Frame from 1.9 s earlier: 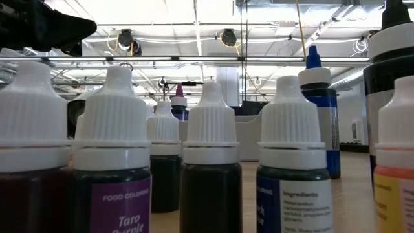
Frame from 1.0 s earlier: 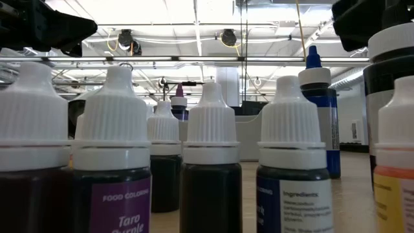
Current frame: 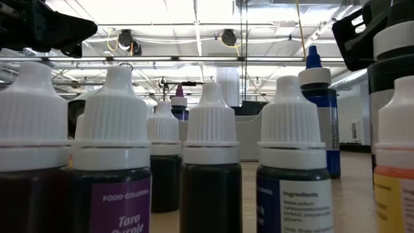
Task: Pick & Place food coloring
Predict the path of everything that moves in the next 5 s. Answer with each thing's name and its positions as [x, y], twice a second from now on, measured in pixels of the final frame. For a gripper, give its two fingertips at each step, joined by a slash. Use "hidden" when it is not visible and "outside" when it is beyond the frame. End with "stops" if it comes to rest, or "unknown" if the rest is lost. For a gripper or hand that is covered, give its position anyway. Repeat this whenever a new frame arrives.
large black food coloring bottle: [404, 103] hidden hidden hidden [204, 74] [201, 97] [199, 110] [198, 116] [197, 122] stops
robot's left gripper: [97, 25]/[94, 23] [97, 25]/[94, 23] [97, 25]/[94, 23] [97, 29]/[94, 27] [96, 35]/[93, 33] [97, 35]/[94, 33] [97, 35]/[94, 34] [98, 37]/[95, 35] [98, 37]/[95, 35] [98, 37]/[95, 35] [105, 47]/[103, 45]
robot's right gripper: [413, 51]/[362, 68] [399, 29]/[355, 47] outside [212, 0]/[215, 8] [200, 62]/[204, 66] [194, 86]/[199, 88] [192, 107]/[196, 109] [192, 113]/[196, 115] [189, 111]/[195, 113] [191, 101]/[199, 105] [238, 44]/[237, 50]

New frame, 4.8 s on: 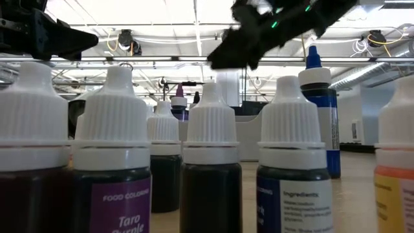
large blue food coloring bottle: [318, 116] [318, 116] [318, 116] [318, 116] [318, 116] [318, 116] [318, 116] [318, 116] [318, 116] [314, 102] [260, 38]
robot's left gripper: [99, 38]/[97, 37] [106, 51]/[105, 50] [99, 47]/[96, 44] outside outside [297, 48]/[339, 14] [301, 62]/[338, 34] [307, 85]/[343, 67] [307, 90]/[339, 74] [314, 84]/[327, 78] outside
robot's right gripper: [209, 63]/[213, 70] [283, 43]/[282, 43] [308, 52]/[308, 53] [338, 21]/[338, 21] [339, 6]/[338, 6] [325, 14]/[325, 15] [326, 14]/[326, 14] [326, 16]/[325, 16] stops

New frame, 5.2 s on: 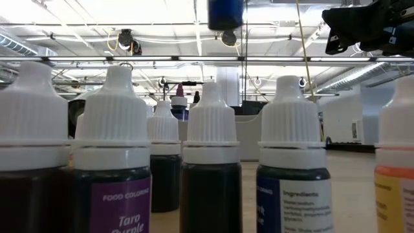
large blue food coloring bottle: [225, 3] [173, 17] [160, 24] [189, 33] [209, 41] [216, 37] [215, 30] [212, 29] [210, 40] [205, 49] [207, 55]
robot's left gripper: outside outside outside [201, 7]/outside [204, 23]/[210, 14] [223, 19]/[230, 9] outside [215, 8]/[224, 2] [210, 18]/[219, 11] [205, 29]/[214, 25] [211, 37]/[220, 33]

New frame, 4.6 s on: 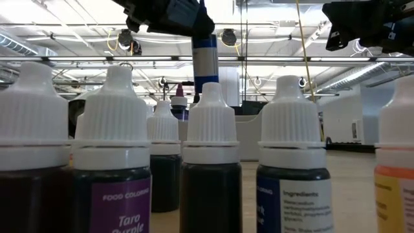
large blue food coloring bottle: [204, 51] [208, 56] [210, 51] [209, 50] [209, 54] [209, 56] [208, 59] [206, 63] [205, 66] [204, 69] [204, 72]
robot's left gripper: [206, 32]/[215, 28] [211, 37]/[219, 33] [211, 28]/[220, 25] [210, 30]/[219, 27] [209, 31]/[218, 29] [211, 33]/[220, 30] [212, 34]/[220, 32] [211, 35]/[219, 33] [207, 43]/[215, 42] [207, 46]/[215, 45] [204, 49]/[214, 48]
robot's right gripper: [326, 11]/[326, 11] [326, 11]/[326, 11] [325, 17]/[325, 17] [325, 20]/[325, 20] [325, 19]/[325, 19] [323, 25]/[323, 25] [320, 32]/[320, 32] [320, 30]/[320, 30] [320, 30]/[320, 30] [316, 36]/[316, 36] [316, 34]/[316, 34]

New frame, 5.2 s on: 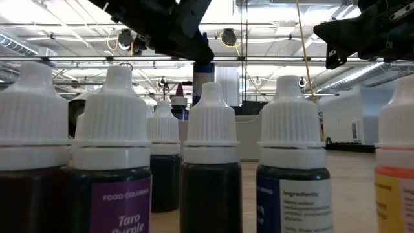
large blue food coloring bottle: [203, 80] [203, 87] [204, 87] [205, 87] [206, 87] [208, 88] [209, 93] [208, 106] [207, 108] stops
robot's left gripper: [206, 58]/[214, 58] [207, 66]/[215, 66] [207, 66]/[215, 65] [208, 66]/[216, 65] [209, 66]/[217, 65] [213, 68]/[220, 66] [207, 65]/[216, 64] [210, 87]/[218, 88] [210, 89]/[220, 89] [208, 88]/[218, 87] [207, 87]/[217, 87]

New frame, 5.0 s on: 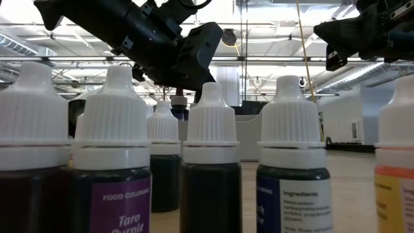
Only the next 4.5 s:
large blue food coloring bottle: [206, 111] [206, 111] [206, 111] [207, 114] [204, 120] stops
robot's left gripper: [207, 87]/[217, 87] [207, 87]/[217, 87] [207, 89]/[217, 88] [207, 91]/[218, 90] [204, 99]/[214, 99] [202, 101]/[212, 102] [201, 103]/[210, 104] [198, 105]/[207, 106] [198, 106]/[208, 107] [200, 108]/[209, 110]

